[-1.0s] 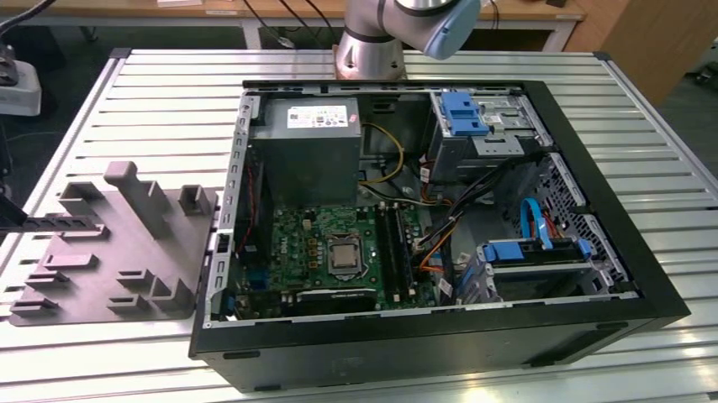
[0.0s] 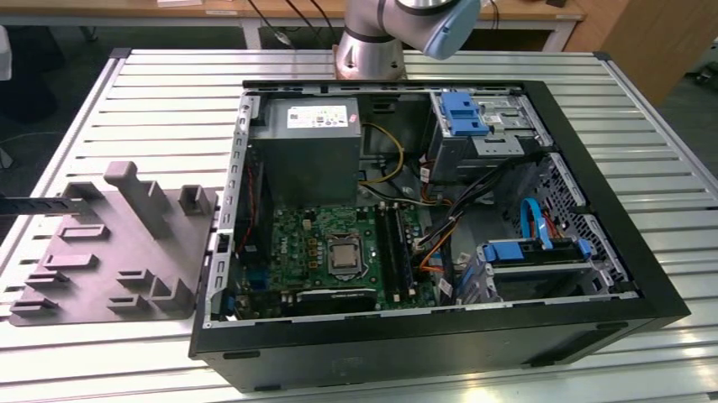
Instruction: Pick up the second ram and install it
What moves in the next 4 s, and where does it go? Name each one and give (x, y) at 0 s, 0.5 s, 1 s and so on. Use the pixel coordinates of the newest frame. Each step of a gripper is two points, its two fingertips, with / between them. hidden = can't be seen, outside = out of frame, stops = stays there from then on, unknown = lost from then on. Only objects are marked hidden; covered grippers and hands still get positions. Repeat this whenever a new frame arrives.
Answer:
black RAM stick: (8, 206) (3, 198) (1, 189) (0, 183) (0, 182) (3, 181) (7, 181) (11, 180) (13, 180)
gripper: (3, 215)/(2, 216) outside outside outside outside outside outside outside (8, 189)/(7, 190)

